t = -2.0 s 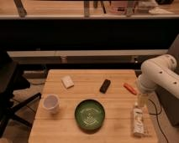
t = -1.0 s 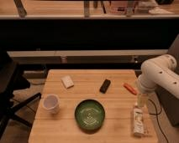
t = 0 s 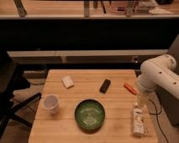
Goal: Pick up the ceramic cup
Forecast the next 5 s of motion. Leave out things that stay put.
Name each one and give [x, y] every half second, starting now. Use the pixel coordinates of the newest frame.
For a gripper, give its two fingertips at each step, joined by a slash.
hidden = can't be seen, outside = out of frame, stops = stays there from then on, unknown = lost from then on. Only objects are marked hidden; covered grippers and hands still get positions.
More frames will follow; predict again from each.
robot's right gripper: [139, 103]/[134, 83] [130, 101]/[122, 81] [125, 99]/[116, 80] [123, 98]/[112, 79] [118, 96]/[106, 78] [115, 94]/[101, 77] [112, 92]/[98, 76] [110, 91]/[95, 76] [109, 90]/[93, 75] [107, 89]/[90, 75] [106, 89]/[89, 76]

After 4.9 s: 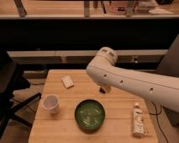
robot's right gripper: [106, 89]/[89, 76] [105, 89]/[87, 76] [105, 89]/[86, 76] [103, 89]/[84, 77] [102, 89]/[82, 78] [100, 89]/[79, 79] [98, 89]/[78, 80] [97, 89]/[76, 80] [95, 88]/[73, 81] [91, 88]/[69, 81] [89, 89]/[67, 83]

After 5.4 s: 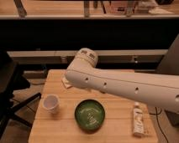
robot's right gripper: [87, 89]/[65, 83] [84, 90]/[62, 85] [82, 91]/[59, 86] [79, 92]/[56, 89] [76, 93]/[52, 92] [74, 94]/[50, 95] [73, 96]/[50, 98] [73, 97]/[51, 101] [74, 99]/[52, 103] [73, 101]/[52, 106] [73, 102]/[52, 107]

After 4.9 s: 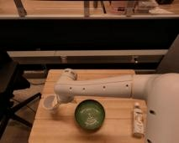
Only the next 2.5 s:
white cup: [51, 104] [51, 104] [51, 105] [51, 107] [52, 108] [52, 109]

